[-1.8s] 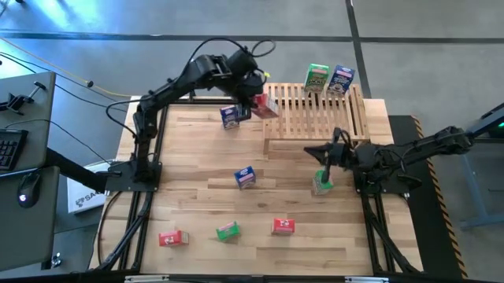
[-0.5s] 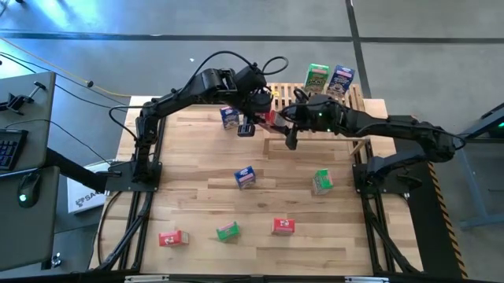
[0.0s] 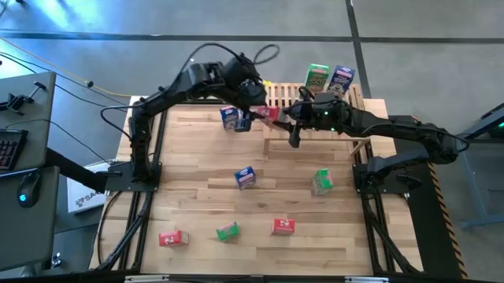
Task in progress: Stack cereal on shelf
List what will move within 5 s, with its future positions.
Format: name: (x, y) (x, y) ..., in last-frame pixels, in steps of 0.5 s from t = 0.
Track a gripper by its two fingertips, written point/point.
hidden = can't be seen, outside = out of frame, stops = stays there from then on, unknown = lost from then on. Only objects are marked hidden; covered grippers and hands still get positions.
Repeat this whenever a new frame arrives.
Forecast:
red cereal box: (269, 116) (281, 102) (286, 100) (289, 98) (288, 99) (288, 98) (289, 95) (290, 92) (289, 90) stops
robot's left gripper: (265, 104)/(264, 116) (270, 100)/(266, 111) (284, 99)/(283, 106) (289, 94)/(289, 99) (274, 99)/(275, 104) (268, 106)/(269, 109) (270, 102)/(270, 102) (274, 102)/(274, 102) (272, 97)/(272, 97) (279, 92)/(279, 92) (278, 91)/(278, 91)
robot's right gripper: (275, 120)/(277, 112) (284, 106)/(286, 99) (287, 103)/(290, 96) (288, 104)/(294, 94) (292, 102)/(298, 90) (299, 108)/(304, 100) (288, 111)/(289, 110) (290, 101)/(291, 101) (288, 98)/(288, 98) (286, 99)/(286, 98) (290, 92)/(291, 91)

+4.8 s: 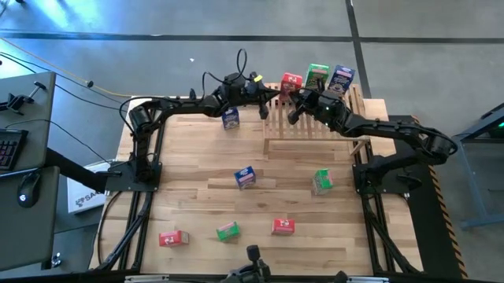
robot's left gripper: (279, 92)/(279, 92) (278, 90)/(278, 90) (278, 90)/(278, 90) (275, 84)/(275, 84) (274, 85)/(274, 85) (274, 86)/(274, 86) (274, 86)/(274, 86) (271, 94)/(271, 94) (261, 107)/(261, 107) (250, 122)/(250, 122) (250, 129)/(250, 129)
robot's right gripper: (289, 93)/(290, 93) (289, 93)/(289, 93) (292, 90)/(292, 89) (288, 94)/(289, 93) (288, 93)/(288, 93) (293, 93)/(294, 93) (295, 91)/(295, 91) (295, 96)/(298, 94) (294, 129)/(300, 120) (293, 165)/(297, 151) (310, 185)/(320, 174)

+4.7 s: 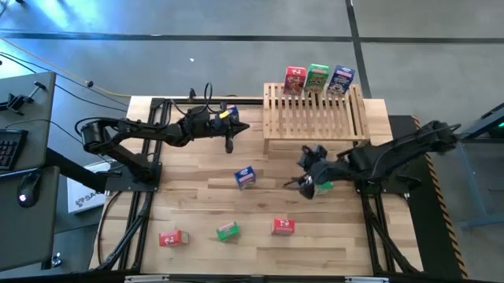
red cereal box: (283, 226) (283, 226) (283, 226) (283, 226) (283, 226) (283, 226) (283, 226) (283, 226) (283, 226) (283, 226) (272, 197)
robot's right gripper: (292, 178)/(297, 165) (323, 183)/(336, 176) (320, 175)/(335, 171) (318, 179)/(332, 175) (316, 181)/(329, 175) (288, 202)/(293, 191) (289, 225)/(296, 209) (290, 227)/(296, 211) (287, 232)/(291, 215) (288, 231)/(290, 219) (278, 202)/(278, 192)

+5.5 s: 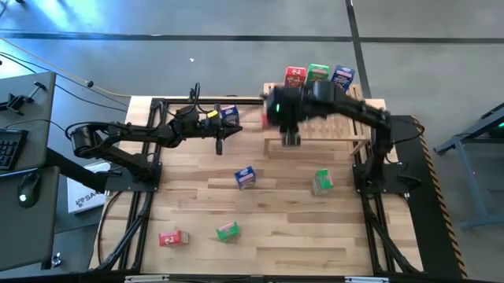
red cereal box: (272, 118) (280, 108) (287, 98) (293, 89) stops
robot's left gripper: (243, 129)/(243, 129) (243, 131)/(243, 131) (243, 132)/(243, 132) (243, 132)/(243, 132) (243, 132)/(243, 132) (242, 134)/(242, 134) (242, 132)/(242, 132) (242, 128)/(242, 128) (243, 126)/(243, 126) (242, 120)/(242, 120) (233, 117)/(233, 117)
robot's right gripper: (280, 125)/(280, 115) (295, 104)/(296, 95) (298, 99)/(299, 90) (299, 94)/(302, 82) (302, 90)/(305, 82) (305, 99)/(306, 98) (304, 107)/(304, 107) (303, 101)/(303, 101) (300, 97)/(300, 97) (292, 106)/(292, 106) (286, 117)/(286, 117)

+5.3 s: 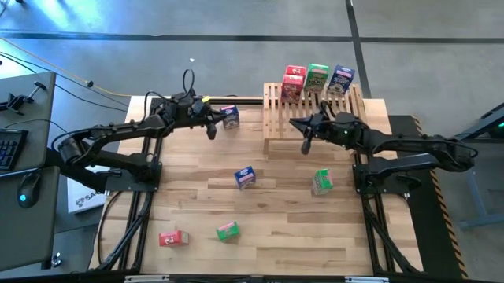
blue cereal box: (230, 118) (230, 118) (230, 117) (230, 117) (233, 124) (236, 134) (239, 140) (239, 140) (239, 141) (243, 138) (251, 132)
robot's left gripper: (227, 115)/(227, 116) (221, 109)/(225, 116) (222, 107)/(228, 118) (224, 110)/(229, 119) (229, 114)/(231, 121) (234, 128)/(234, 137) (236, 132)/(236, 140) (236, 132)/(236, 141) (237, 133)/(237, 142) (232, 129)/(233, 138) (232, 128)/(233, 138)
robot's right gripper: (289, 121)/(290, 120) (289, 130)/(293, 121) (289, 131)/(293, 120) (289, 131)/(293, 120) (285, 139)/(288, 126) (263, 142)/(265, 126) (244, 144)/(245, 128) (242, 143)/(243, 129) (242, 142)/(242, 132) stops

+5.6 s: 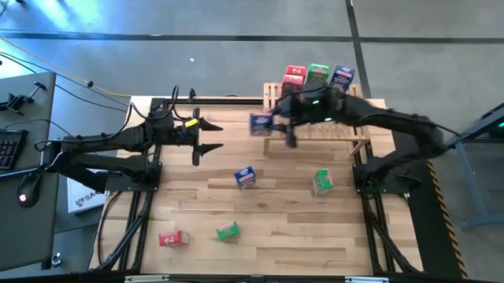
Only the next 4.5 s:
blue cereal box: (261, 124) (292, 112) (323, 100) (337, 94) (338, 93) (339, 93) (339, 93) stops
robot's left gripper: (224, 130)/(224, 144) (223, 128)/(223, 143) (223, 129)/(223, 143) (223, 129)/(223, 143) (223, 129)/(223, 143) (228, 128)/(229, 136) (228, 127)/(229, 129) stops
robot's right gripper: (266, 125)/(266, 116) (327, 105)/(330, 96) (334, 101)/(338, 94) (336, 97)/(343, 89) (341, 91)/(350, 82) (342, 104)/(346, 99) (340, 104)/(340, 104) (342, 102)/(342, 102) (337, 99)/(337, 99) (342, 100)/(343, 99)

